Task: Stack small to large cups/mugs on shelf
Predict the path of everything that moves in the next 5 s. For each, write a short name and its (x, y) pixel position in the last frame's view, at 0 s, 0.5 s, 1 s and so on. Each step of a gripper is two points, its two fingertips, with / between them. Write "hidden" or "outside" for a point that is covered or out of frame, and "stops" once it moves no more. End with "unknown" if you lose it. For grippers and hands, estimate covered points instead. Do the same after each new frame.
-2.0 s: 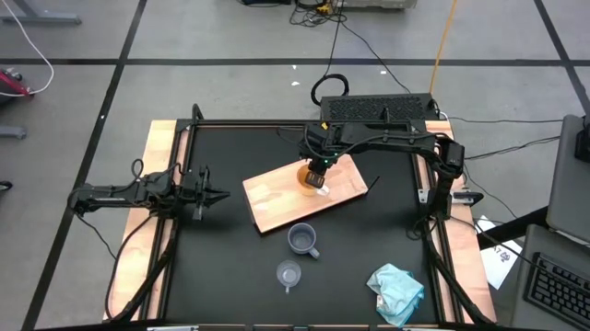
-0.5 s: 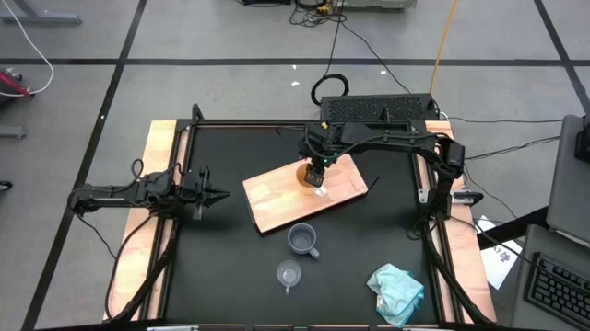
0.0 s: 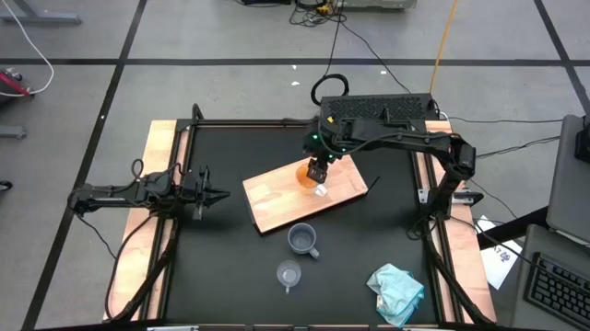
right gripper: (311, 169)/(318, 162) (313, 167)/(317, 162) (317, 172)/(319, 167) (325, 180)/(326, 177) (336, 196)/(336, 193) (346, 213)/(346, 211) (354, 217)/(354, 215) stops

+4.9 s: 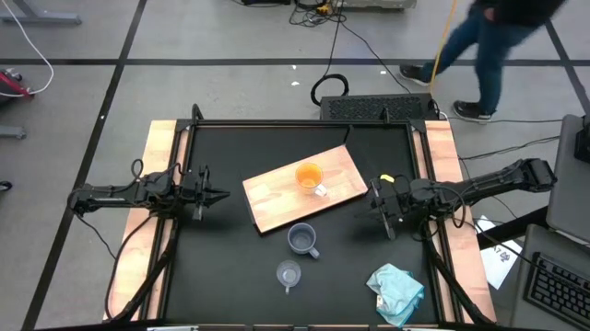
left gripper: (230, 195)/(230, 193) (229, 193)/(229, 191) (225, 189)/(225, 187) (224, 187)/(224, 185) (226, 183)/(226, 181) (239, 176)/(239, 175) (254, 172)/(254, 170) (266, 168)/(266, 167) (277, 165)/(277, 163) (282, 161)/(282, 160) (286, 156)/(286, 154)

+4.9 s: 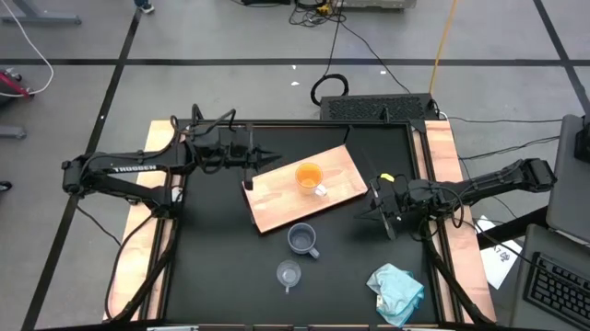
left gripper: (282, 156)/(282, 154) (300, 155)/(300, 153) (313, 155)/(313, 153) (313, 161)/(313, 160) (309, 169)/(309, 167) (308, 172)/(309, 169) (304, 175)/(308, 172) (300, 179)/(307, 175) stops

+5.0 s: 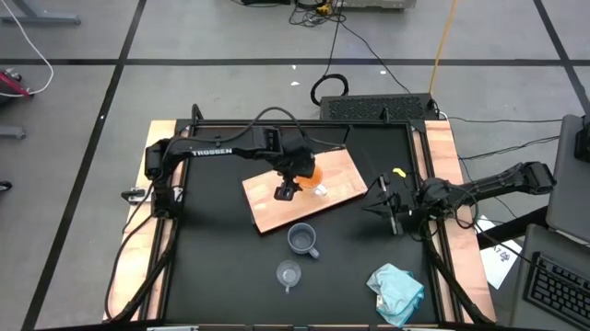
white mug with orange interior: (310, 178) (310, 178) (309, 178) (308, 176) (305, 176) (297, 178) (288, 184) (283, 185) (277, 186) (275, 190) (274, 194)
left gripper: (296, 179)/(307, 176) (297, 181)/(306, 178) (297, 181)/(305, 179) (298, 179)/(303, 178) (295, 178)/(299, 177) (287, 178)/(291, 179) (277, 183)/(282, 184) (272, 184)/(277, 185) (266, 185)/(271, 186) (264, 188)/(269, 190) (262, 192)/(267, 194)

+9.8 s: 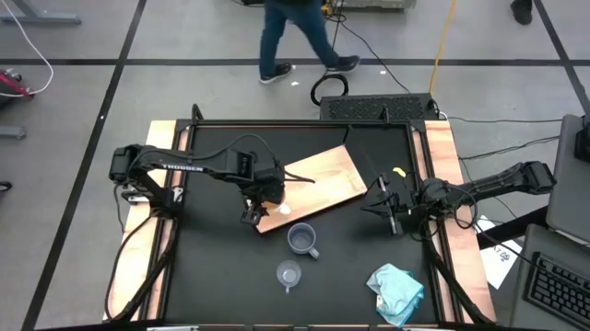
left gripper: (259, 198)/(269, 198) (258, 205)/(266, 203) (258, 212)/(262, 209) (254, 217)/(256, 214) (246, 219)/(247, 216) (239, 219)/(239, 217) (233, 208)/(233, 206) (232, 201)/(232, 199) (233, 208)/(233, 207) stops

